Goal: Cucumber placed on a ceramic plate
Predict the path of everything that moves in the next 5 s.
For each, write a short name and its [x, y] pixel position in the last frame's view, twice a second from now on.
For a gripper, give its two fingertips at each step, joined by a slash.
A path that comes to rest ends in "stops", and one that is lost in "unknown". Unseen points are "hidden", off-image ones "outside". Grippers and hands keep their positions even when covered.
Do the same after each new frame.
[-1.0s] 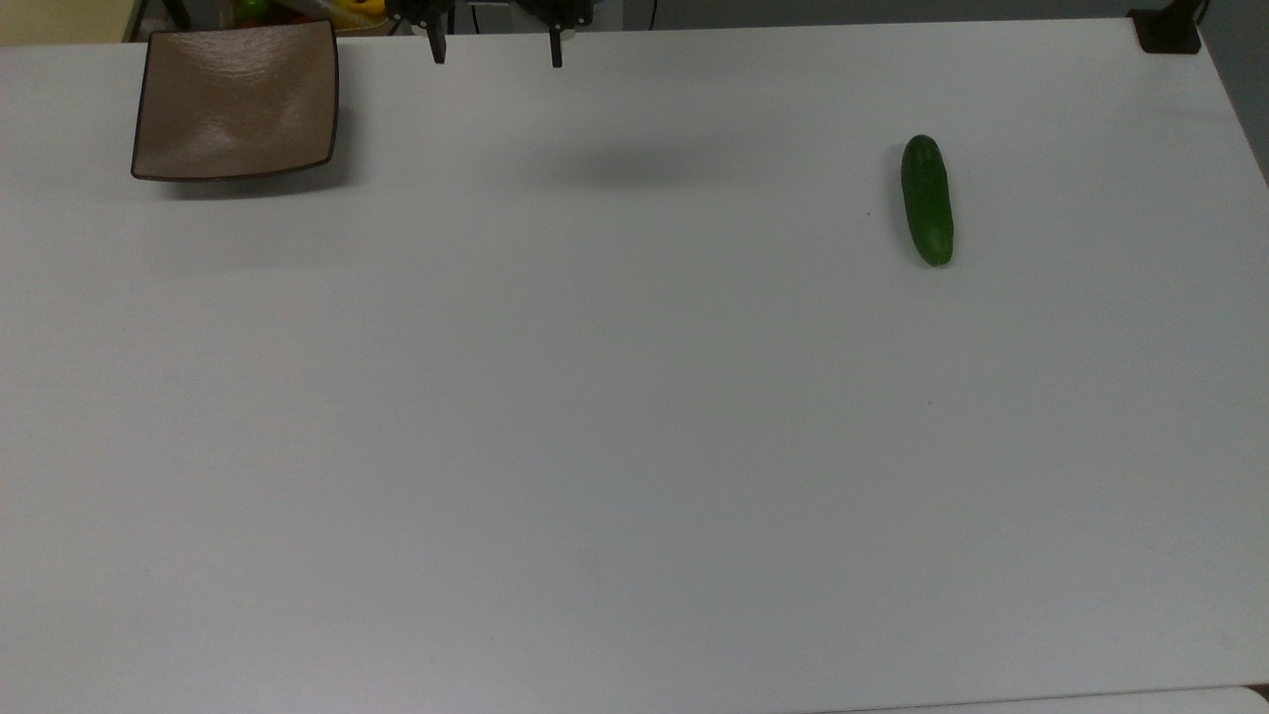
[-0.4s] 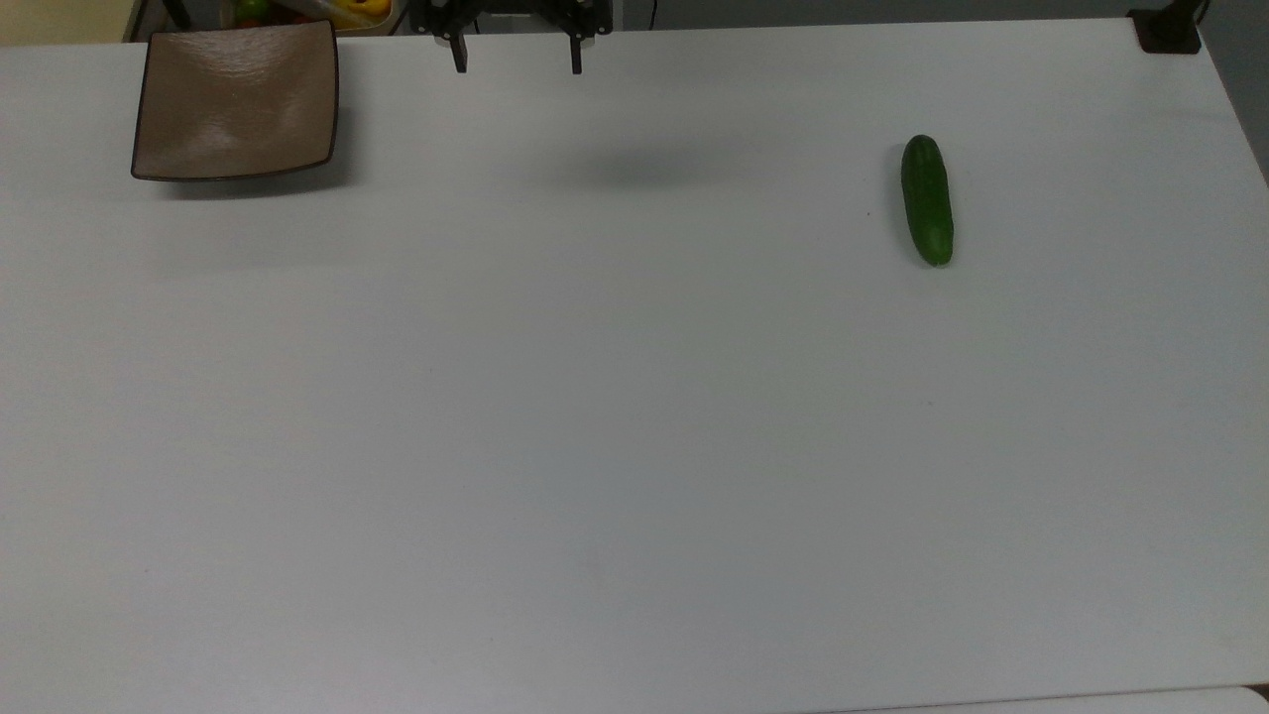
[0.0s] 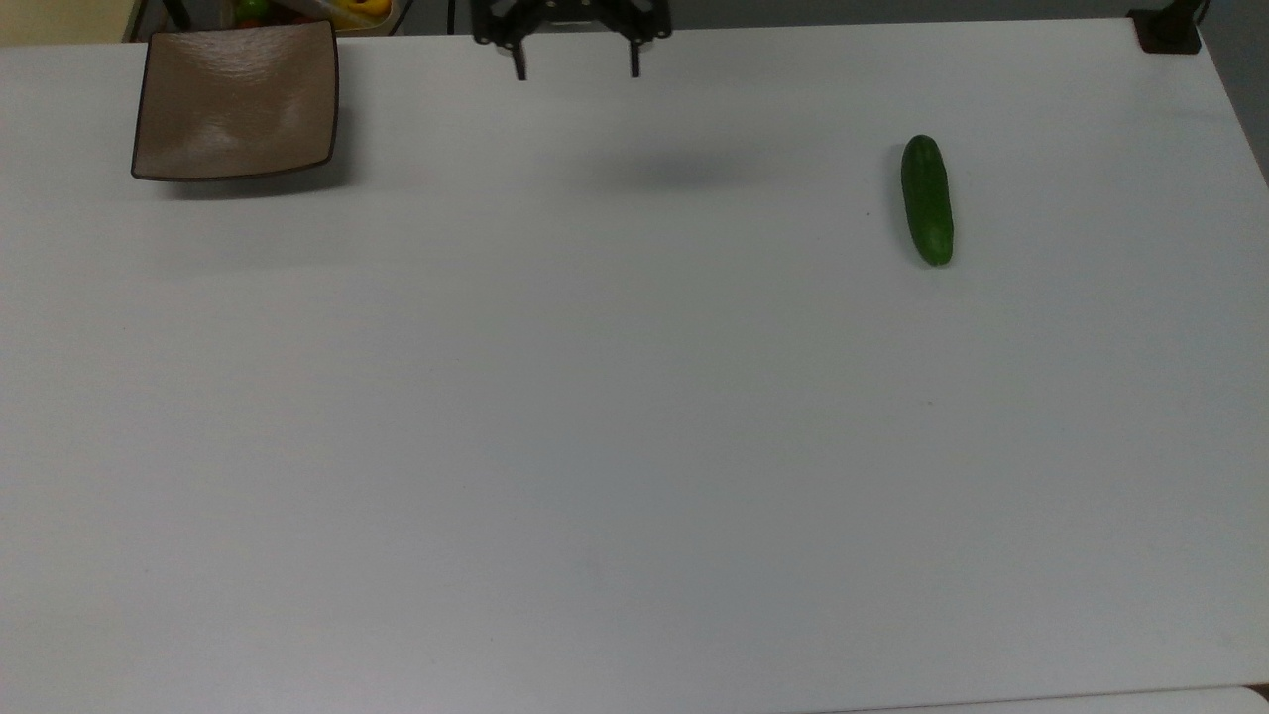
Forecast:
green cucumber: [928, 200] [928, 200] [928, 200] [928, 200] [928, 200] [923, 202] [892, 223] [783, 259] [648, 267] [539, 193] [395, 143]
gripper: [535, 84]/[636, 80] [714, 77]/[813, 70] [859, 129]/[951, 121] [896, 167]/[978, 155] [895, 194]/[969, 186] [907, 204]/[943, 201] [882, 224]/[920, 224] [770, 277]/[809, 281] [629, 268]/[670, 272] [523, 195]/[566, 196] [380, 145]/[426, 146]

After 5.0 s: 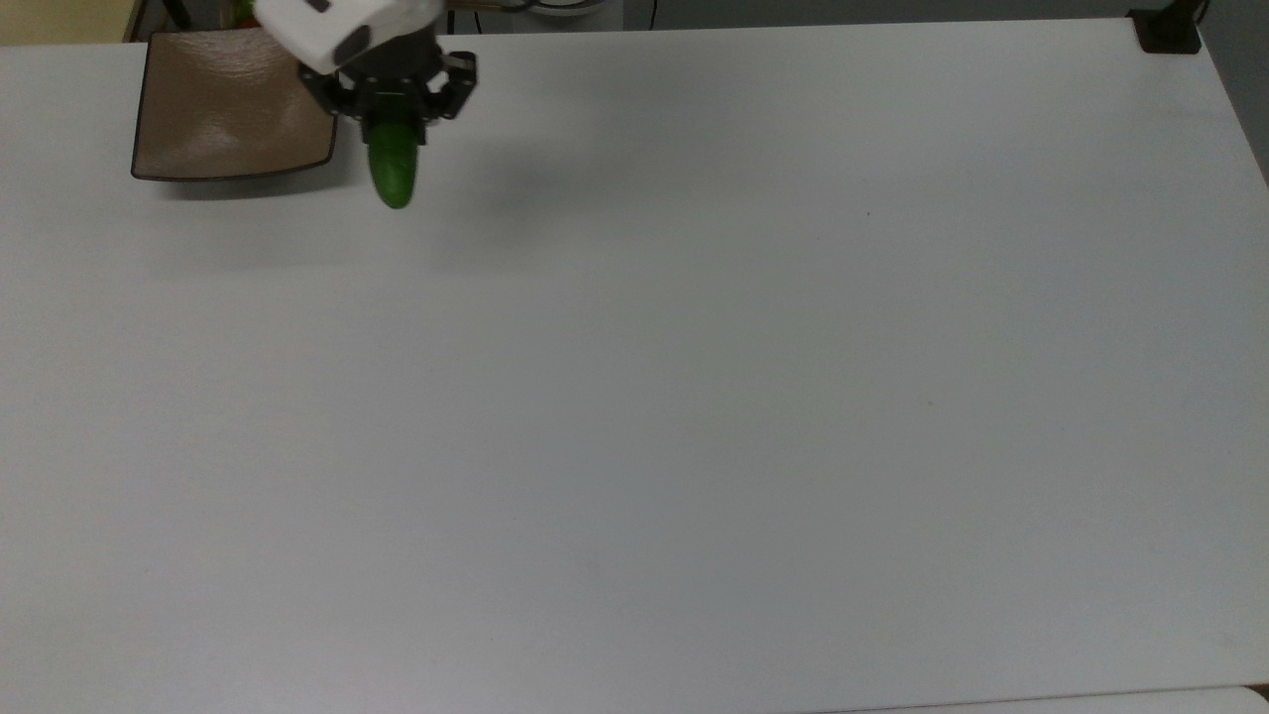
green cucumber: [391, 141] [292, 122] [244, 125] [240, 118] stops
gripper: [374, 144]/[421, 144] [271, 115]/[316, 112] [231, 127]/[273, 123] [224, 107]/[268, 100] [205, 108]/[287, 96] [205, 101]/[285, 97] [278, 8]/outside [447, 22]/[549, 6] [498, 67]/[604, 57] [489, 75]/[595, 68] [484, 80]/[590, 74]

